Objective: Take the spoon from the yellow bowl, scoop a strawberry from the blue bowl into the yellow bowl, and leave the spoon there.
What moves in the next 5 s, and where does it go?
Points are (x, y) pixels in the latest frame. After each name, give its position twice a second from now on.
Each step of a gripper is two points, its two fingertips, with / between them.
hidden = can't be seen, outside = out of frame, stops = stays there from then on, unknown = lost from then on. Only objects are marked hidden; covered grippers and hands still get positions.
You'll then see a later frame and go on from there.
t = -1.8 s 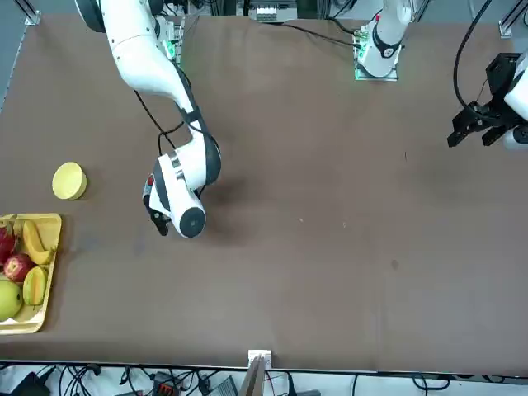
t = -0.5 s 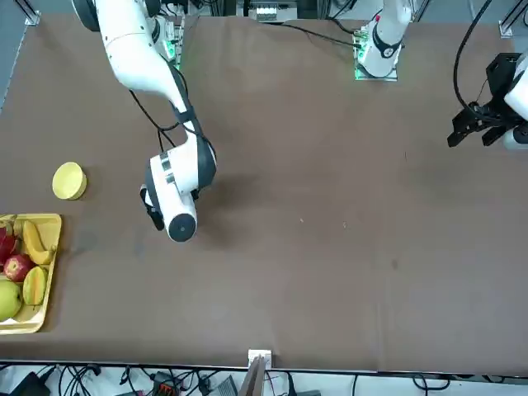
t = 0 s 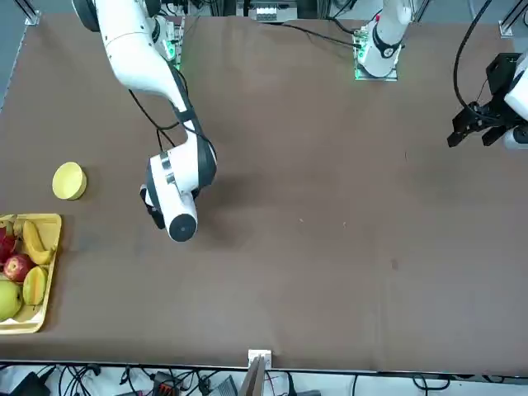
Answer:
light blue spoon: hidden hidden hidden hidden hidden hidden hidden hidden (159, 177) (155, 173) (137, 169)
red strawberry: hidden hidden hidden hidden hidden hidden hidden hidden (151, 187) (145, 183) (127, 179)
left gripper: (167, 183)/(163, 181) (167, 183)/(162, 181) (165, 182)/(160, 180) (164, 181)/(159, 180) (163, 181)/(158, 180) (163, 181)/(158, 179) (163, 180)/(158, 178) (165, 177)/(160, 174) (168, 171)/(163, 168) (165, 167)/(160, 164) (147, 164)/(142, 161)

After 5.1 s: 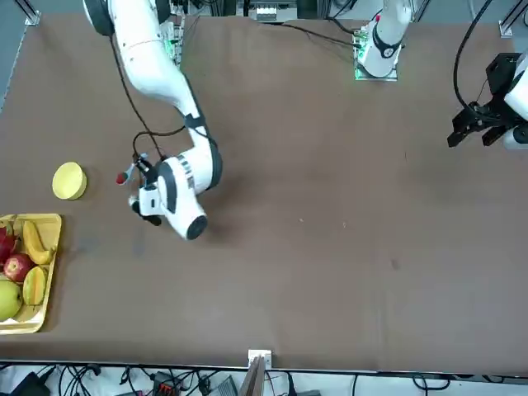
light blue spoon: (132, 168) (110, 166) (88, 164) (78, 163) hidden hidden hidden hidden hidden hidden hidden
left gripper: (142, 163)/(137, 160) (119, 162)/(114, 159) (96, 161)/(90, 159) (81, 161)/(75, 159) (75, 162)/(70, 161) (72, 165)/(66, 164) (73, 170)/(67, 169) (73, 174)/(68, 174) (73, 175)/(68, 175) (76, 177)/(70, 177) (81, 179)/(71, 181)

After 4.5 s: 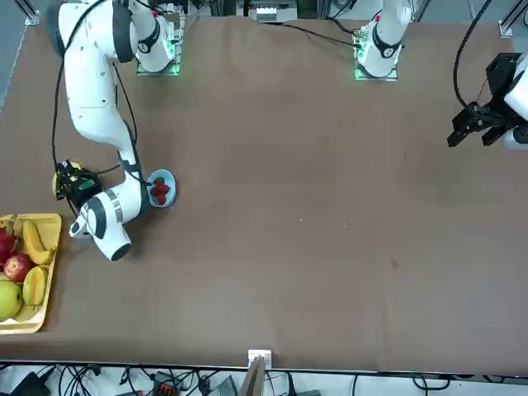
left gripper: (76, 177)/(70, 177) (81, 179)/(71, 181) (86, 180)/(72, 185) (91, 182)/(72, 190) (96, 193)/(71, 200) (99, 223)/(73, 224) (101, 253)/(74, 249) (95, 234)/(68, 234) (89, 216)/(61, 220) (74, 205)/(46, 209) (64, 200)/(36, 201)

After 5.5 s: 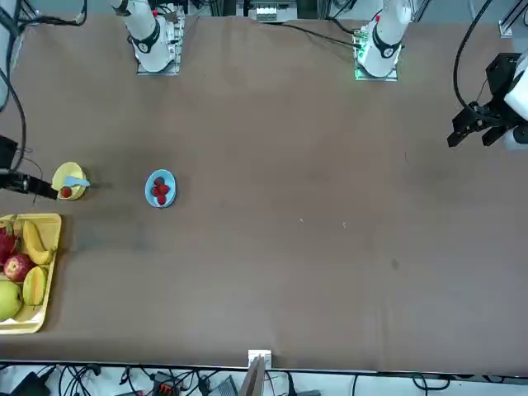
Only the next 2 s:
left gripper: (58, 196)/(28, 191) (59, 172)/(26, 168) (61, 145)/(24, 142) (64, 125)/(28, 123) (67, 120)/(31, 119)

